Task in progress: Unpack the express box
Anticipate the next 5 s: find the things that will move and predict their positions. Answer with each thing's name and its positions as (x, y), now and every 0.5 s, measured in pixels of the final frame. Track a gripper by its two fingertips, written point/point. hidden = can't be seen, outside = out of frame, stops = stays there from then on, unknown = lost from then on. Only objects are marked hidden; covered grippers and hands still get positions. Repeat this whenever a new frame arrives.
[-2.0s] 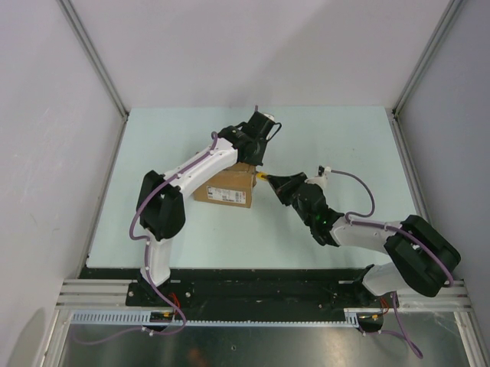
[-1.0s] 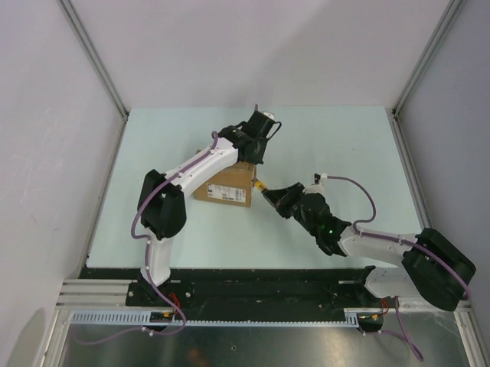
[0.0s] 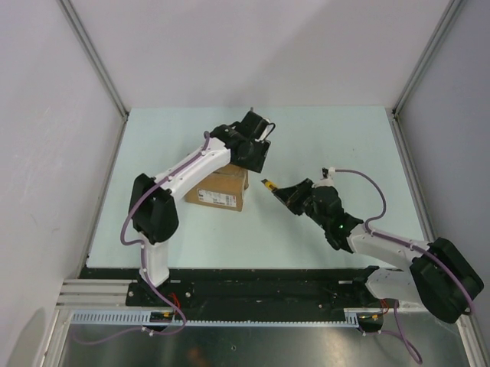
yellow utility knife: (277, 192) (270, 191) (265, 190) (264, 190) (263, 189) (263, 189) (262, 189) (261, 189) (260, 192) (259, 197) (263, 202)
robot's left gripper: (242, 164)/(257, 169) (238, 162)/(254, 167) (238, 174)/(242, 176) (238, 178)/(242, 179) (238, 178)/(241, 179) (238, 177)/(241, 178) (238, 177)/(240, 178) stops
robot's right gripper: (274, 191)/(275, 192) (267, 190)/(268, 191) (262, 190)/(262, 191) (259, 189)/(260, 190) (260, 188)/(260, 189) (259, 184)/(259, 185) (257, 186)/(257, 187) (256, 188)/(256, 188) (254, 190)/(255, 191) (256, 195)/(257, 196) (258, 205)/(259, 206)

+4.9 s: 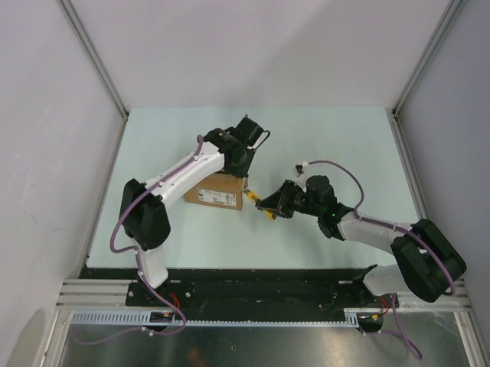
yellow utility knife: (260, 203) (283, 196) hidden (325, 201) (331, 200) stops
robot's left gripper: (237, 174)/(239, 175) (237, 171)/(242, 173) (203, 161)/(221, 163) (174, 169)/(192, 165) (163, 170)/(179, 165) (160, 186)/(169, 182) (176, 206)/(182, 203) (186, 195)/(190, 192) (179, 183)/(184, 179) (171, 174)/(183, 162) (185, 184)/(195, 174)
robot's right gripper: (257, 204)/(258, 205) (285, 195)/(286, 196) (320, 192)/(322, 192) (322, 194)/(331, 196) (315, 178)/(336, 184) (282, 133)/(294, 136) (253, 143)/(262, 144) (248, 180)/(256, 180) (240, 177)/(256, 172) (207, 171)/(226, 156) (214, 182)/(230, 166)

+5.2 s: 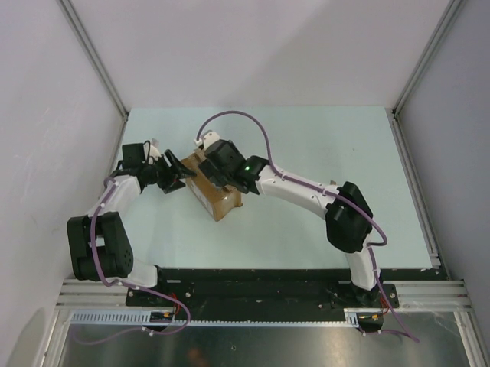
robot's left gripper: (185, 184)/(195, 175) (184, 183)/(194, 175) (184, 183)/(194, 175) (184, 183)/(194, 175) (184, 183)/(194, 175) (184, 184)/(194, 175) (184, 184)/(194, 175) (182, 183)/(194, 173) (183, 178)/(197, 168) (184, 179)/(199, 170) (189, 176)/(206, 168)
robot's right gripper: (218, 177)/(235, 164) (232, 157)/(251, 148) (236, 161)/(254, 154) (229, 174)/(246, 168) (219, 152)/(239, 142) (211, 166)/(227, 154) (218, 170)/(230, 162) (224, 166)/(224, 166) (217, 171)/(225, 167) (218, 173)/(226, 169) (226, 171)/(226, 171)

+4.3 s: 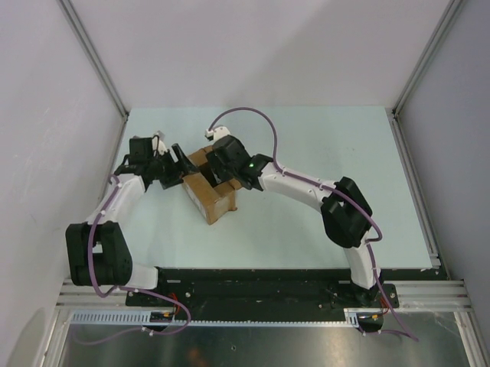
robot's left gripper: (183, 180)/(198, 170) (186, 177)/(202, 169) (195, 173)/(214, 167) (191, 176)/(210, 173) (169, 166)/(189, 160) (170, 178)/(192, 172) (192, 172)/(216, 169) (185, 171)/(209, 169) (167, 177)/(189, 172) (172, 182)/(190, 178) (173, 179)/(191, 175)
robot's right gripper: (217, 172)/(228, 166) (223, 171)/(223, 171) (231, 171)/(231, 171) stops

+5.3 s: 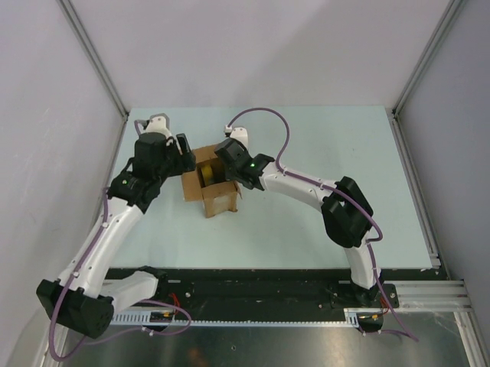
brown cardboard box: (215, 181) (215, 181) (216, 181) (218, 181) (231, 180) (240, 188) (243, 190) (244, 189) (246, 189) stops
yellow and grey packaged item: (209, 179) (209, 179) (210, 179) (213, 179) (230, 178) (239, 184) (242, 185) (243, 187) stops
robot's left gripper: (174, 160)/(194, 156) (183, 171)/(204, 167) (188, 177)/(204, 173) (199, 177)/(199, 177) (216, 171)/(216, 171) (230, 176)/(230, 176) (228, 179)/(228, 179) (229, 180)/(229, 180) stops
robot's right gripper: (234, 170)/(234, 170) (234, 170)/(234, 170) (234, 170)/(234, 170) (234, 171)/(234, 171) (234, 163)/(248, 158) (237, 178)/(242, 176) (250, 179)/(256, 176) (256, 156)/(269, 152) (251, 162)/(267, 154) (252, 169)/(266, 160) (253, 168)/(265, 160)

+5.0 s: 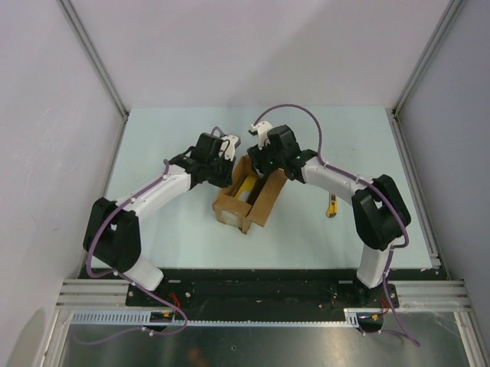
brown cardboard box: (249, 192) (243, 189) (237, 187) (235, 184) stops
yellow and grey packaged item: (245, 190) (241, 191) (237, 191) (237, 190) (235, 189) stops
robot's left gripper: (232, 182)/(232, 182) (228, 179)/(237, 183) (205, 154)/(231, 158) (193, 165)/(220, 165) (200, 178)/(226, 180) (194, 174)/(219, 175) (176, 168)/(202, 167) (175, 175)/(195, 173) (181, 177)/(198, 176) (196, 162)/(208, 161) (199, 174)/(211, 173)
robot's right gripper: (253, 169)/(264, 161) (259, 171)/(259, 171) (265, 170)/(265, 170) (269, 182)/(270, 182) stops

